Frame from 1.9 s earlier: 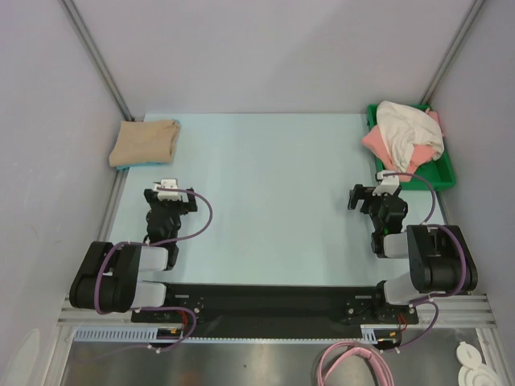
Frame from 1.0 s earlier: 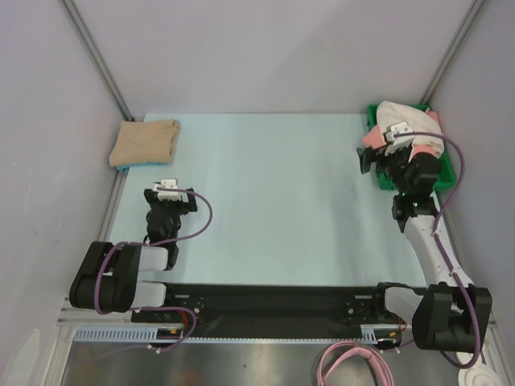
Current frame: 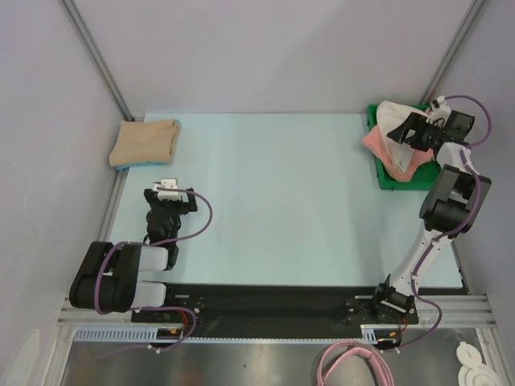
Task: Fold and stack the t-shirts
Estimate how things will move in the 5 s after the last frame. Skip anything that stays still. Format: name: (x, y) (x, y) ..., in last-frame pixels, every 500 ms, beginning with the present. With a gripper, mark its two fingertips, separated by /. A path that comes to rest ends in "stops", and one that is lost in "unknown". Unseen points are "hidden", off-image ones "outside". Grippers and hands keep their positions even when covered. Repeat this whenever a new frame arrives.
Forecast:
cream t-shirt: (406, 131) (406, 132) (406, 133) (346, 142) (305, 183) (297, 198) (298, 193) (299, 185) (298, 179) (291, 183) (291, 183)
robot's right gripper: (389, 135)/(406, 140) (390, 141)/(407, 145) (397, 145)/(397, 145) (369, 103)/(369, 103) (320, 133)/(345, 115) (293, 220)/(300, 198) (297, 209)/(297, 209) (313, 139)/(313, 139) (279, 133)/(279, 133) (303, 151)/(313, 135) (319, 196)/(326, 179)

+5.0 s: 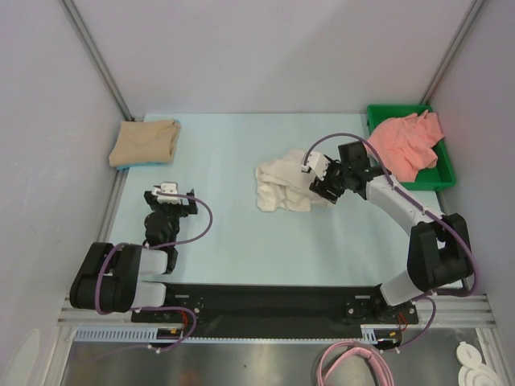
cream t-shirt: (291, 183) (291, 183) (291, 183) (291, 183) (286, 186) (287, 190) (304, 198) (304, 200) (305, 200) (304, 197) (299, 193)
robot's left gripper: (165, 188)/(191, 189) (165, 188)/(191, 189) (170, 180)/(197, 185) (168, 182)/(195, 187) (175, 155)/(202, 168) (199, 166)/(221, 185) (233, 163)/(248, 176) (268, 173)/(280, 188) (279, 181)/(286, 191) (274, 184)/(274, 184) (208, 145)/(208, 145)
robot's right gripper: (320, 195)/(326, 178) (322, 211)/(326, 195) (322, 209)/(327, 196) (322, 197)/(322, 197) (305, 154)/(305, 154) (315, 143)/(315, 143) (360, 171)/(360, 171) (358, 181)/(358, 181) (361, 185)/(361, 185) (362, 182)/(362, 182) (373, 143)/(373, 143)

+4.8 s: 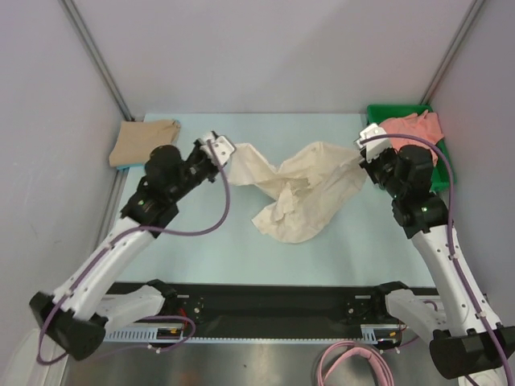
cream t-shirt: (301, 188) (295, 203) (288, 214) (286, 216) (286, 216) (286, 216) (286, 216) (286, 216) stops
robot's left gripper: (230, 147)/(230, 147) (193, 157)/(193, 157) (187, 183)/(189, 186) (178, 190)/(193, 197) (179, 208)/(191, 214) (182, 218)/(193, 224) (186, 221)/(194, 225) (188, 220)/(188, 220) (177, 217)/(177, 217) stops
robot's right gripper: (369, 153)/(369, 153) (376, 142)/(376, 142) (369, 163)/(369, 163) (366, 164)/(366, 164) (365, 164)/(365, 164) (364, 165)/(364, 165) (364, 165)/(364, 165) (364, 167)/(364, 167) (360, 178)/(369, 171) (344, 218)/(349, 209) (324, 216)/(328, 205)

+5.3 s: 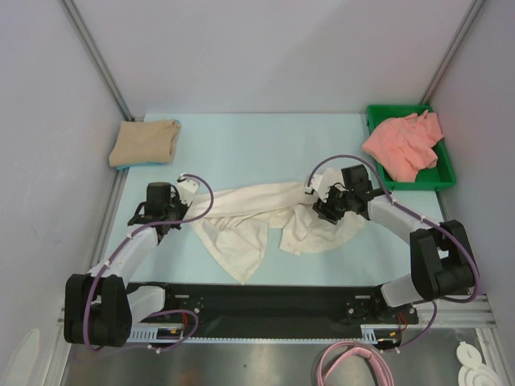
cream t-shirt: (282, 217) (282, 217) (286, 213) (274, 206) (279, 203) (289, 200) (290, 247) (275, 249) (277, 216) (274, 199) (271, 182)
robot's left gripper: (178, 215)/(178, 215) (178, 215)/(178, 215) (174, 208)/(174, 208) (160, 182)/(160, 182) (136, 142)/(136, 142) (75, 167)/(75, 167) (99, 158)/(99, 158) (170, 182)/(170, 182) (175, 155)/(175, 155) (172, 129)/(172, 129) (154, 108)/(154, 108)
robot's right gripper: (319, 216)/(323, 204) (320, 198)/(320, 198) (352, 145)/(352, 145) (373, 142)/(373, 142) (426, 85)/(426, 85) outside (488, 110)/(488, 110) (367, 150)/(367, 150) (358, 114)/(358, 114) (353, 113)/(353, 113) (391, 81)/(391, 81)

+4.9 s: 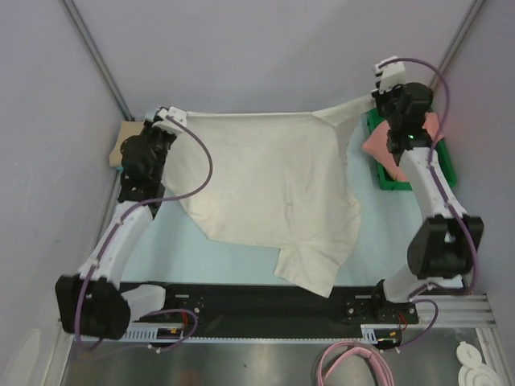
cream t-shirt: (270, 185) (283, 161) (283, 202) (277, 223) (272, 220) (273, 211) (273, 205) (273, 212) stops
robot's left gripper: (159, 112)/(159, 112) (102, 116)/(102, 116) (75, 117)/(75, 117) (173, 151)/(173, 151) (181, 134)/(181, 134) (175, 123)/(175, 123) (175, 141)/(175, 141) (178, 164)/(178, 164) (177, 176)/(177, 176) (171, 184)/(171, 184) (169, 177)/(169, 177)
robot's right gripper: (381, 91)/(381, 91) (486, 90)/(486, 90) outside (386, 121)/(386, 121) (366, 110)/(366, 110) (356, 108)/(356, 108) (364, 127)/(364, 127) (361, 159)/(361, 159) (356, 170)/(356, 170) (351, 175)/(351, 175) (354, 176)/(354, 176)

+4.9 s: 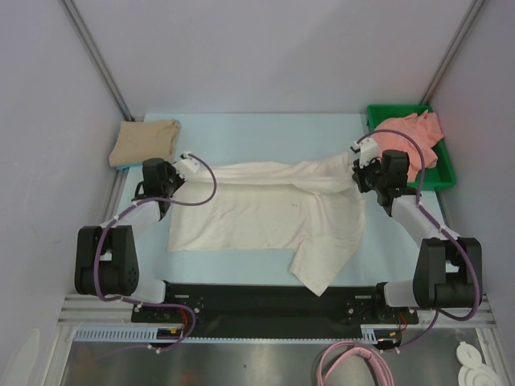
robot's left gripper: (169, 176)/(169, 176) (172, 192)/(172, 192) (172, 178)/(181, 185) (185, 193)/(187, 194) stops
robot's right gripper: (354, 176)/(354, 176) (355, 177)/(355, 177) (352, 184)/(352, 184) (350, 186)/(350, 186) (346, 156)/(346, 156) (335, 167)/(343, 161) (312, 190)/(318, 183) (313, 187)/(314, 185) (314, 183)/(314, 183) (305, 202)/(308, 198) (350, 189)/(358, 183)

